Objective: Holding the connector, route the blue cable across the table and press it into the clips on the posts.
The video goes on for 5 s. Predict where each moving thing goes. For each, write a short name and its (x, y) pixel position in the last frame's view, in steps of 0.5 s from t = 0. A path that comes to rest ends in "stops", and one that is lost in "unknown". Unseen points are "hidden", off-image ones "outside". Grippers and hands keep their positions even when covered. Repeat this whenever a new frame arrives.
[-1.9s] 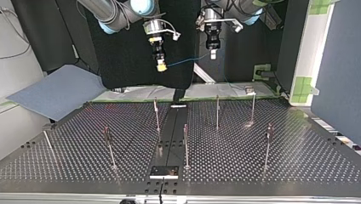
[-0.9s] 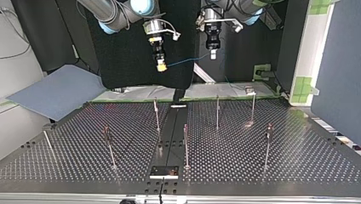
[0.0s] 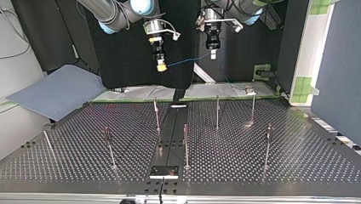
blue cable with connector: (215, 59) (215, 59) (215, 59) (215, 59) (216, 58) (217, 57) (218, 58) (218, 58) (223, 63) (232, 69) (240, 75)
robot's left gripper: (213, 58) (213, 58) (213, 58) (213, 58) (213, 58) (213, 58) (213, 60) (214, 57) (223, 66) (241, 73) (247, 77)
robot's right gripper: (162, 67) (162, 67) (162, 67) (162, 67) (164, 66) (165, 63) (165, 63) (165, 63) (171, 72) (181, 84) (193, 88)

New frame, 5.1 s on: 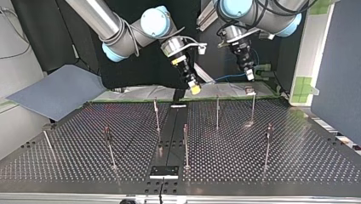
blue cable with connector: (242, 76) (244, 83) (245, 90) (248, 97) (250, 102) (254, 107) (256, 108) stops
robot's left gripper: (250, 78) (268, 91) (272, 105) (277, 111) (276, 116) (285, 125) (295, 133) (293, 145) (292, 147) (293, 142) (292, 137)
robot's right gripper: (195, 89) (201, 96) (207, 103) (209, 109) (217, 118) (220, 130) (220, 127) (219, 130) (209, 137) stops

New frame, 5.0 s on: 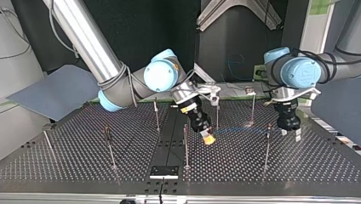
blue cable with connector: (257, 110) (257, 110) (256, 109) (256, 109) (256, 109) (255, 109) (255, 109) (255, 109) (254, 108) (253, 106) (251, 103)
robot's left gripper: (292, 137) (284, 119) (282, 110) (271, 105) (260, 117) (253, 127) (253, 140) (254, 140) (255, 133) (249, 117) (242, 105)
robot's right gripper: (209, 136) (211, 135) (209, 134) (207, 135) (206, 135) (205, 135) (205, 135) (205, 135) (206, 133) (201, 124) (200, 114)

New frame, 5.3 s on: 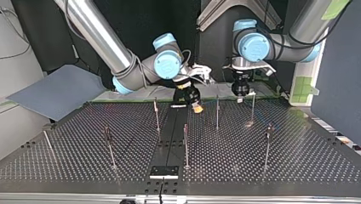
blue cable with connector: (250, 102) (249, 100) (248, 100) (247, 100) (245, 103) (244, 106) (244, 108) (243, 105) (242, 102) (242, 99) (241, 96)
robot's left gripper: (240, 101) (236, 99) (235, 98) (232, 99) (233, 106) (237, 118) (240, 122) (237, 114) (231, 103) (228, 98) (219, 89)
robot's right gripper: (198, 106) (196, 97) (194, 100) (192, 101) (188, 103) (180, 108) (180, 109) (178, 108) (174, 110) stops

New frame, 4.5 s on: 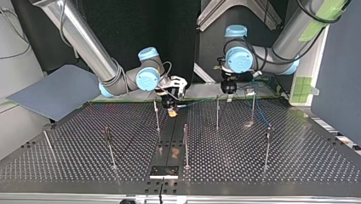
blue cable with connector: (242, 99) (241, 96) (240, 96) (240, 96) (240, 97) (240, 97) (240, 97) (240, 97) (238, 99) (235, 101) (231, 104)
robot's left gripper: (228, 98) (219, 89) (203, 93) (198, 100) (199, 102) (197, 108) (196, 111) (197, 109) (198, 113) (200, 116) (202, 120)
robot's right gripper: (174, 110) (172, 109) (170, 110) (170, 111) (169, 111) (169, 111) (169, 111) (170, 111) (168, 115) (161, 120) (152, 125)

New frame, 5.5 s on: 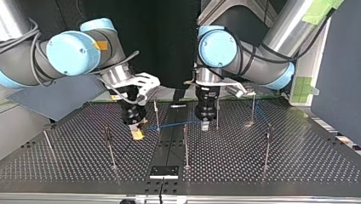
blue cable with connector: (227, 106) (226, 106) (227, 108) (226, 113) (224, 117) (222, 116) (221, 112) (219, 107) (216, 105) stops
robot's left gripper: (205, 129) (201, 128) (205, 136) (207, 145) (210, 149) (209, 144) (205, 135) (206, 121) (200, 109) (184, 111) (161, 111)
robot's right gripper: (142, 129) (144, 126) (150, 125) (144, 133) (135, 135) (133, 136) (134, 135) (133, 137) (131, 137) (130, 137) (128, 138)

